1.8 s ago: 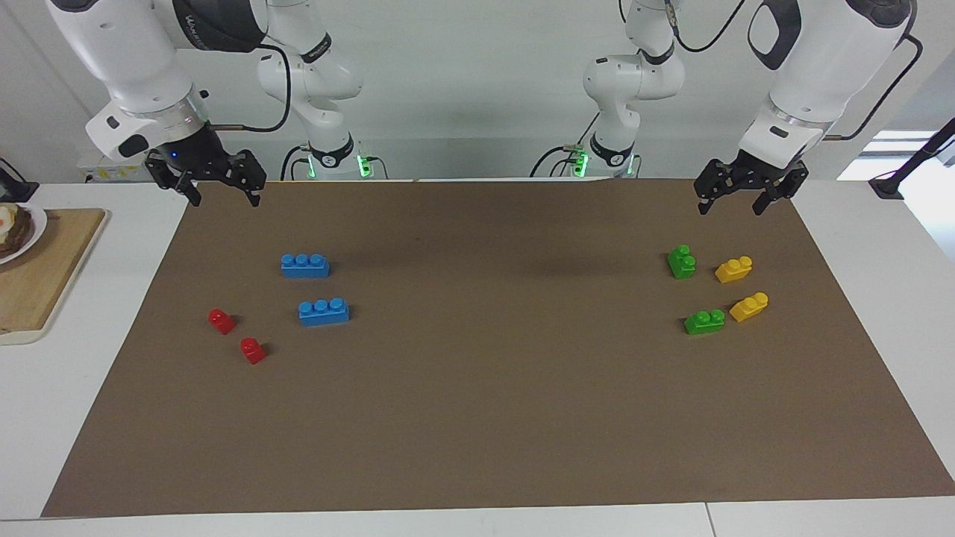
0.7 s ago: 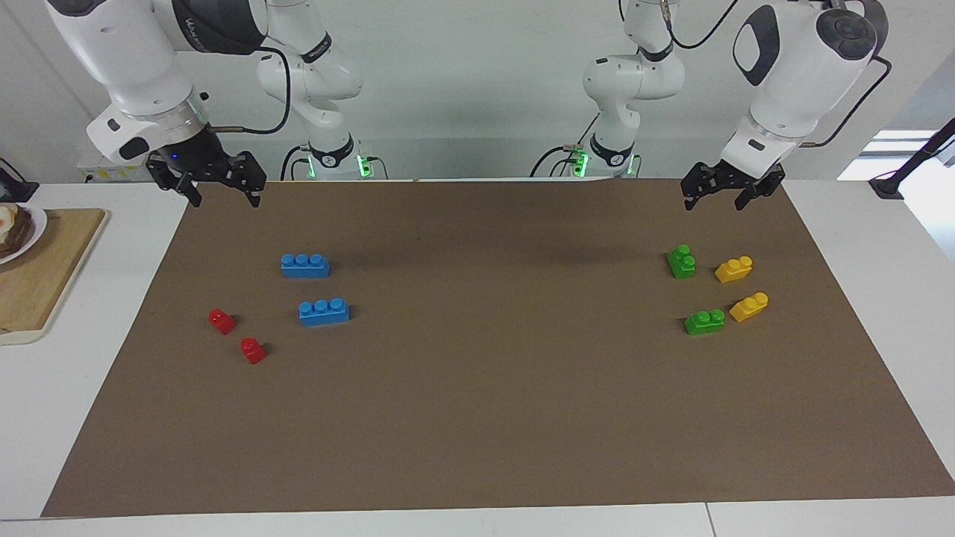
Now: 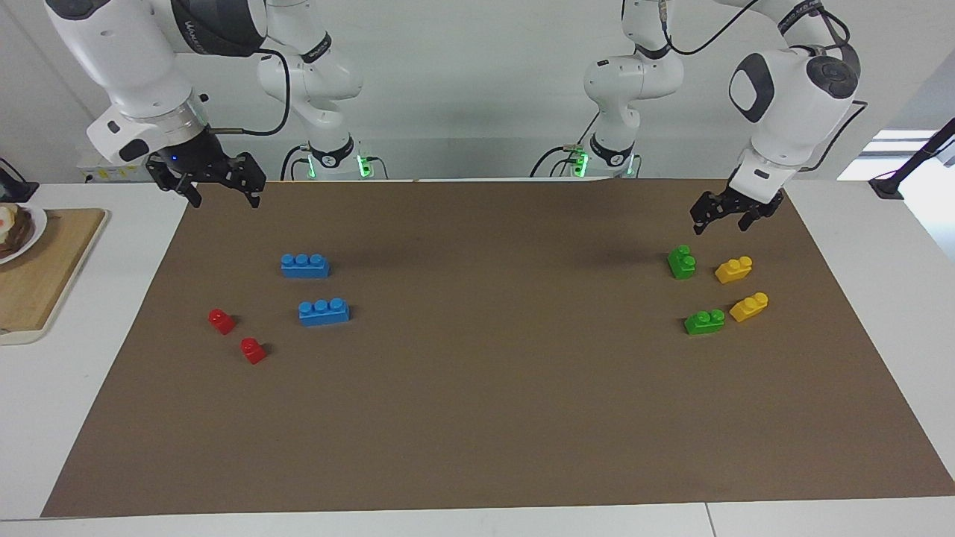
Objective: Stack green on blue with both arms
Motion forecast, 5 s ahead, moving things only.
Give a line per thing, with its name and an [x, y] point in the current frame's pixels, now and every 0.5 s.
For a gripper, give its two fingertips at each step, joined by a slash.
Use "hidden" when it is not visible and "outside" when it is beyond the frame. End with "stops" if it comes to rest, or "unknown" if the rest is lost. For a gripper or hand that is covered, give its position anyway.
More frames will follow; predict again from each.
long blue brick: [324, 312] [324, 312] [324, 312] [324, 312] [324, 312] [324, 312] [324, 312] [324, 312] [324, 311] [333, 311] [390, 304]
green brick: [682, 263] [682, 263] [682, 263] [682, 263] [682, 263] [682, 263] [697, 256] [705, 246] [707, 233] stops
robot's left gripper: [701, 231]/[742, 227] [689, 250]/[727, 246] [680, 257]/[716, 254] [672, 261]/[707, 257] [668, 264]/[702, 260] [673, 266]/[688, 264] [682, 265]/[695, 263] [699, 249]/[711, 244] [700, 238]/[712, 232] stops
robot's right gripper: [200, 203]/[254, 204] [221, 214]/[262, 228] [264, 240]/[273, 274] [282, 268]/[286, 305] [296, 284]/[297, 320] [301, 289]/[304, 325] [305, 294]/[308, 329] [307, 297]/[309, 332] [313, 306]/[313, 327] [312, 312]/[313, 325] [378, 307]/[379, 321]

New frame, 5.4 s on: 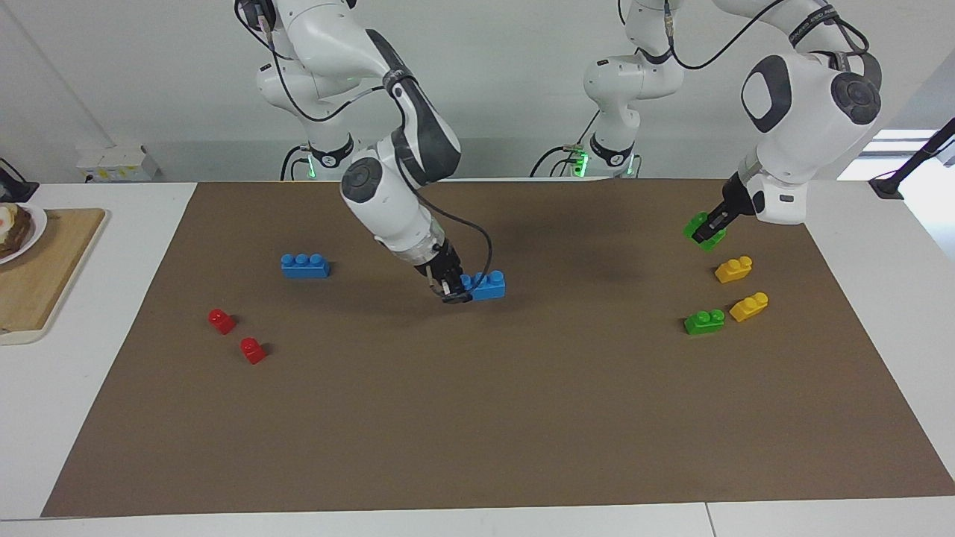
green brick: [704, 231] [672, 236] [639, 246] [593, 258] [540, 263] [514, 273] [503, 283] stops
robot's left gripper: [699, 239]/[708, 230] [679, 246]/[682, 233] [640, 256]/[637, 242] [586, 267]/[580, 253] [541, 274]/[536, 261] [520, 283]/[515, 270] [509, 293]/[504, 281] stops
robot's right gripper: [466, 286]/[468, 299] [485, 288]/[487, 300] [482, 293]/[483, 305] stops

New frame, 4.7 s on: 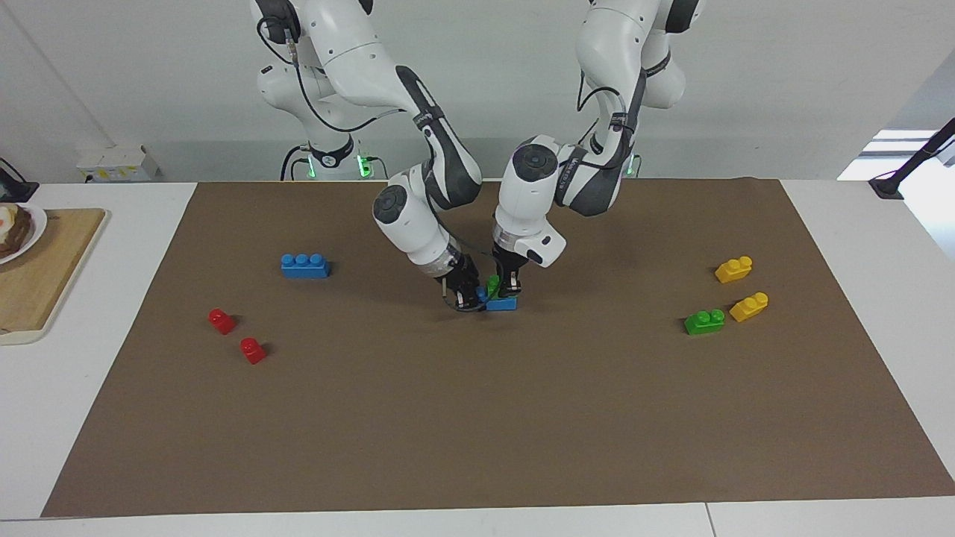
robot's left gripper: [503, 297]/[500, 284] [506, 305]/[501, 280] [519, 315]/[510, 281] [617, 295]/[612, 258] [698, 275]/[702, 240] [702, 235]/[734, 214] [699, 224]/[740, 212] [701, 219]/[745, 210] [700, 224]/[745, 217] [699, 223]/[745, 216] [705, 218]/[750, 211]
robot's right gripper: [483, 297]/[483, 309] [483, 298]/[483, 310] [483, 298]/[483, 311] [482, 291]/[481, 319] [454, 300]/[449, 331] [392, 290]/[394, 323] [307, 280]/[337, 300] [233, 241]/[280, 245] [207, 203]/[259, 206] [202, 202]/[255, 205] [196, 200]/[250, 203]

